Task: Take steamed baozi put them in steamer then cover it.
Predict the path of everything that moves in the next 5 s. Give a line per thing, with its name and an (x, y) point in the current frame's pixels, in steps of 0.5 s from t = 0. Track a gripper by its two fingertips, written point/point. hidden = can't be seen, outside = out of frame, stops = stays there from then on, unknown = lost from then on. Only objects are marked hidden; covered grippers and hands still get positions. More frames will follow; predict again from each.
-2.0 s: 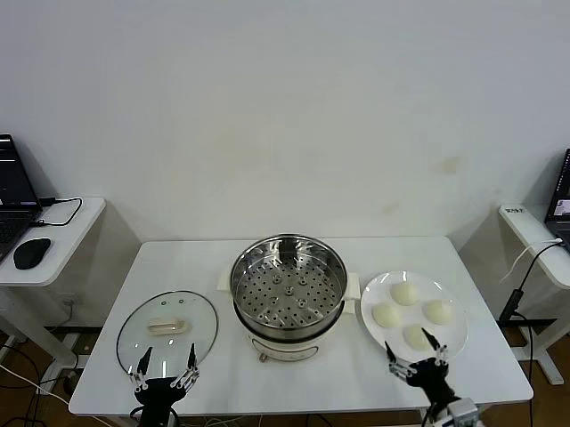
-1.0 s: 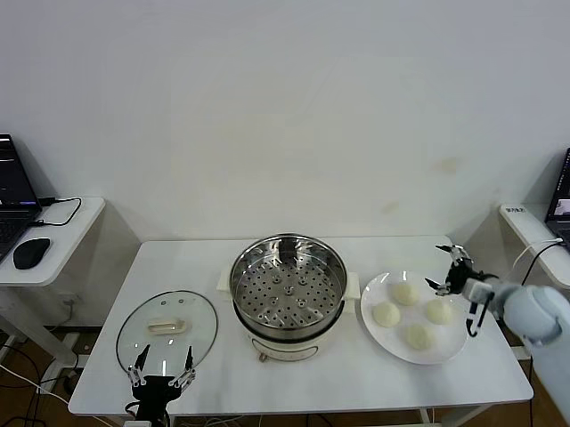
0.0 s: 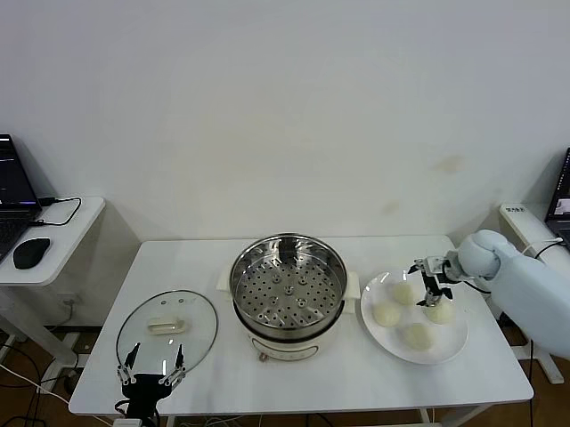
white baozi: (404, 293) (404, 293) (405, 292) (402, 282) (393, 256) (354, 245) (301, 246) (285, 258) stops
robot's left gripper: (139, 345)/(181, 347) (135, 342)/(177, 344) (133, 342)/(175, 343) (133, 340)/(175, 341) (134, 335)/(176, 337) (134, 335)/(176, 336) (126, 331)/(170, 332) (122, 328)/(165, 329) (124, 327)/(167, 328) (122, 323)/(166, 324) (120, 321)/(164, 322)
robot's right gripper: (410, 275)/(417, 305) (406, 279)/(413, 307) (405, 283)/(410, 306) (409, 283)/(412, 300) (404, 256)/(409, 274) (354, 221)/(360, 241) (297, 239)/(309, 257) (277, 253)/(293, 266) (275, 256)/(296, 268) (286, 238)/(311, 260) (349, 233)/(362, 266)

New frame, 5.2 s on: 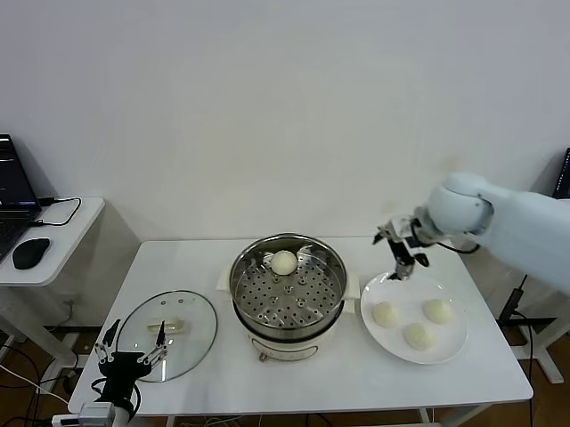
white baozi: (386, 314) (386, 314) (386, 314) (386, 314) (386, 311) (368, 281) (346, 244) (295, 254) (263, 272) (257, 284) (257, 286)
robot's left gripper: (119, 321)/(163, 323) (113, 324)/(157, 325) (109, 326)/(153, 326) (109, 325)/(154, 326) (109, 325)/(153, 325) (110, 321)/(155, 322) (112, 319)/(156, 320) stops
robot's right gripper: (376, 247)/(388, 280) (398, 279)/(408, 312) (392, 296)/(401, 327) (385, 300)/(392, 329) (385, 302)/(390, 324) (390, 280)/(395, 301) (357, 228)/(361, 252) (295, 241)/(297, 265) (264, 263)/(265, 286) (261, 272)/(261, 299) (286, 248)/(290, 281)

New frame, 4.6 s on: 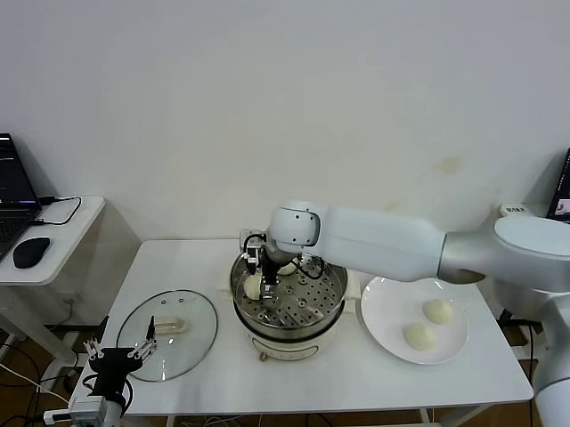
white baozi: (419, 335) (419, 335) (419, 335) (419, 335) (419, 335) (419, 335) (418, 333) (412, 321) (384, 270) (342, 247) (298, 273)
robot's right gripper: (261, 269)/(262, 299) (298, 247)/(305, 280) (377, 264)/(390, 298) (414, 302)/(427, 336) (423, 319)/(434, 353) (422, 321)/(432, 353) (415, 324)/(422, 351) (416, 319)/(422, 342) (408, 265)/(412, 288) (337, 230)/(344, 255) (287, 266)/(302, 287)

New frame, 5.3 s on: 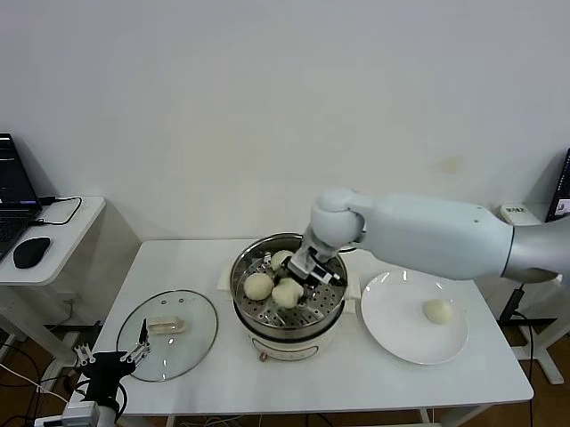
white baozi: (288, 293) (289, 302) (291, 311) stops
white baozi: (438, 310) (438, 310) (438, 310) (438, 310) (438, 310) (438, 310) (438, 310) (438, 310) (437, 304) (420, 272) (363, 245)
robot's left gripper: (99, 322)/(144, 321) (99, 323)/(145, 321) (99, 320)/(144, 319) (101, 319)/(146, 318) (105, 320)/(150, 320) (102, 322)/(147, 323) (101, 323)/(146, 323) (102, 324)/(146, 324) (102, 322)/(147, 322) (104, 318)/(149, 318) (107, 314)/(152, 314)
robot's right gripper: (278, 286)/(298, 304) (281, 303)/(305, 316) (281, 283)/(312, 303) (326, 239)/(344, 270) (402, 261)/(414, 293) (436, 286)/(447, 317) (439, 295)/(447, 325) (438, 299)/(443, 324) (437, 298)/(442, 319) (431, 267)/(435, 289) (366, 229)/(368, 253)

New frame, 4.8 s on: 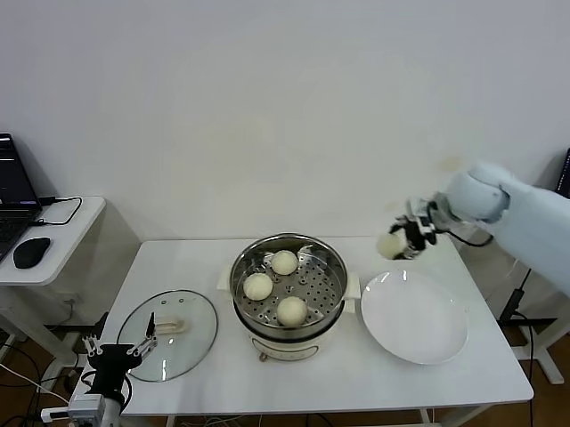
white baozi: (391, 245) (322, 245) (313, 271) (315, 281) stops
robot's left gripper: (107, 314)/(152, 314) (107, 313)/(152, 313) (106, 314)/(151, 313) (105, 314)/(150, 314) (104, 313)/(149, 313) (108, 314)/(152, 313) (107, 308)/(151, 315) (132, 311)/(155, 332) (150, 313)/(159, 336) (156, 300)/(163, 322) (156, 293)/(164, 313)
robot's right gripper: (395, 238)/(399, 262) (329, 234)/(330, 259) (314, 261)/(315, 285) (320, 267)/(320, 296) (317, 245)/(312, 277) (325, 224)/(306, 253) (374, 235)/(342, 254) (446, 293)/(409, 298) (478, 327)/(438, 326) (486, 343)/(445, 341) (484, 350)/(443, 348)

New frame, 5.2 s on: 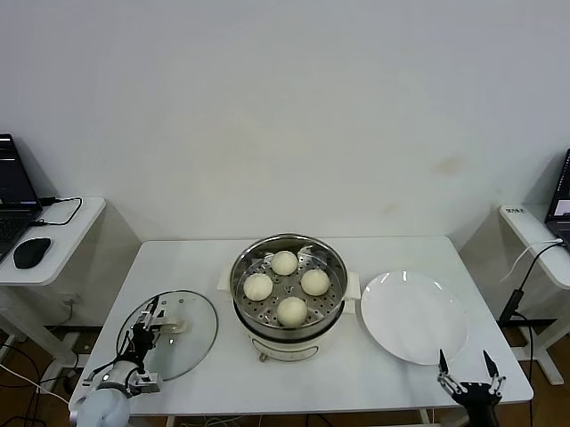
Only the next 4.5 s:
glass lid with cream handle: (167, 335) (161, 333) (146, 320) (133, 288) (178, 272) (219, 272) (260, 272) (283, 276) (288, 280) (289, 282)
robot's left gripper: (156, 296)/(162, 312) (155, 302)/(157, 305) (141, 289)/(142, 291) (121, 254)/(123, 257) (162, 233)/(164, 236) (216, 233)/(217, 236) (256, 233)/(256, 235) (276, 239)/(277, 242) (282, 243)/(282, 246) (284, 245)/(284, 248)
robot's right gripper: (483, 352)/(442, 349) (478, 351)/(437, 350) (472, 347)/(432, 347) (464, 347)/(425, 348) (456, 345)/(416, 348) (449, 343)/(410, 347) (447, 348)/(409, 352) (443, 350)/(405, 356) (441, 352)/(403, 357) (439, 352)/(402, 358)

